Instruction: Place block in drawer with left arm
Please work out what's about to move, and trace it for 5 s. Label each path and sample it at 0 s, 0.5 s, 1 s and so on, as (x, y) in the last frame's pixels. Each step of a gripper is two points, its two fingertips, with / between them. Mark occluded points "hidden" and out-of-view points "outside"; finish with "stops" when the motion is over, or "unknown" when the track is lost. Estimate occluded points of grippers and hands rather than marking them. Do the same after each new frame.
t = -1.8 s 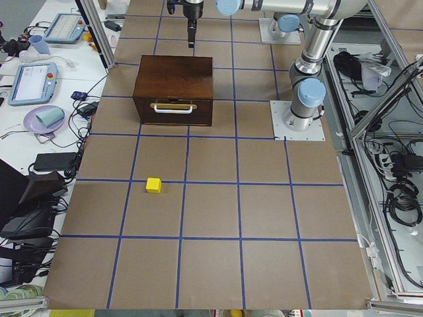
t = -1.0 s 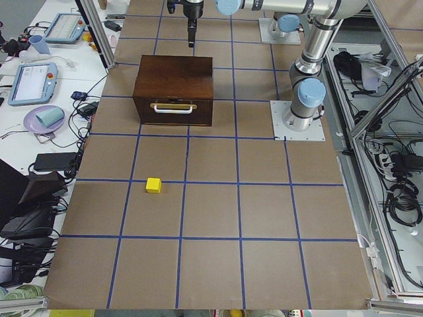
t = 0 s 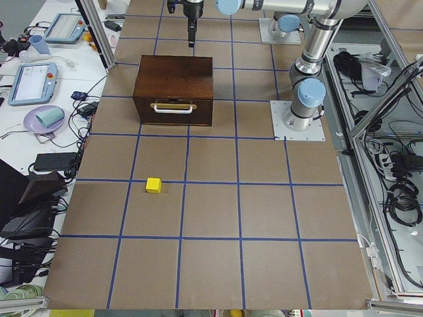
robot's left gripper: (191, 47)/(192, 34) (191, 47)/(192, 33) (191, 47)/(191, 34) (190, 50)/(190, 36) (187, 54)/(186, 39) (181, 69)/(178, 52) (174, 88)/(173, 70) (167, 106)/(169, 87) (166, 119)/(168, 100) (167, 125)/(168, 106) (168, 127)/(169, 108)

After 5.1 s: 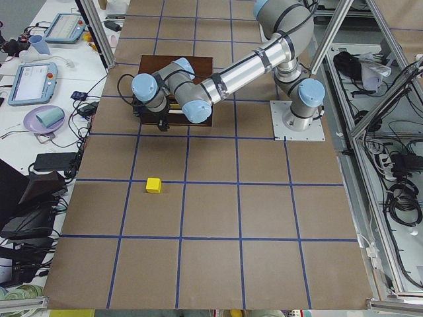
wooden drawer with white handle: (174, 96) (174, 96) (174, 97) (174, 97) (174, 97) (173, 101) (173, 106) (173, 109) (173, 112) stops
robot's left gripper: (168, 127)/(169, 108) (171, 127)/(171, 108) (172, 128)/(172, 110) (172, 128)/(172, 113) (170, 130)/(171, 115) (171, 134)/(171, 119) (173, 140)/(173, 125) (175, 146)/(176, 130) (177, 149)/(177, 134) (177, 151)/(178, 135) (177, 154)/(178, 138)

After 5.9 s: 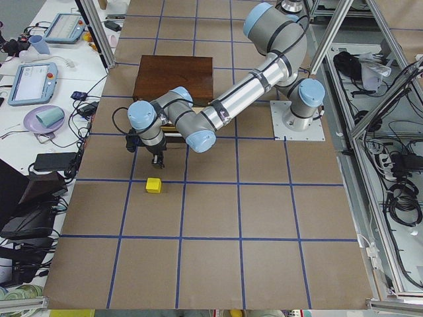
yellow block: (153, 186) (153, 186) (153, 186) (153, 186) (153, 186) (153, 186) (153, 186) (154, 185) (154, 181) (160, 169) (166, 156)
robot's left gripper: (163, 166)/(165, 150) (156, 176)/(159, 160) (151, 186)/(155, 170) (152, 190)/(156, 174) (153, 192)/(156, 177) (153, 192)/(157, 177) (154, 193)/(157, 178) (154, 191)/(157, 181) (154, 188)/(157, 177) (159, 176)/(162, 165) (168, 160)/(171, 149)

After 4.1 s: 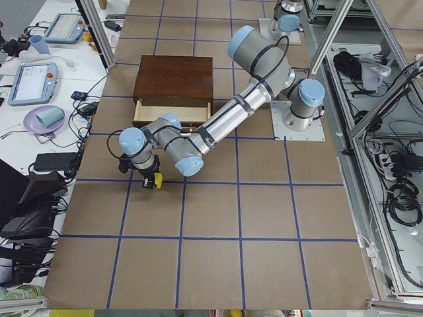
yellow block: (155, 180) (161, 167) (167, 153) (173, 139) (173, 123) (173, 113) (173, 110) (173, 112) (173, 114) stops
robot's left gripper: (155, 186)/(158, 175) (161, 173)/(164, 162) (170, 157)/(173, 146) (175, 141)/(177, 130) (174, 124)/(175, 114) (174, 116)/(175, 106) (175, 115)/(175, 106) (175, 118)/(175, 108) (175, 120)/(175, 111) (175, 121)/(175, 112) (173, 120)/(173, 104)

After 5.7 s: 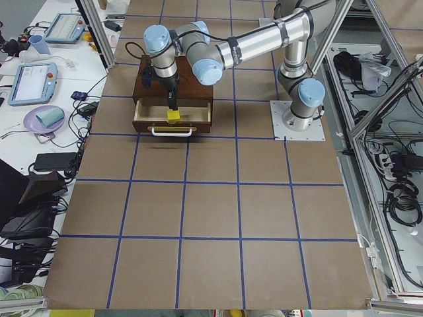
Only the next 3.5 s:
robot's left gripper: (175, 111)/(176, 94) (183, 94)/(184, 77) (190, 74)/(189, 58) (192, 59)/(192, 44) (193, 52)/(194, 38) stops

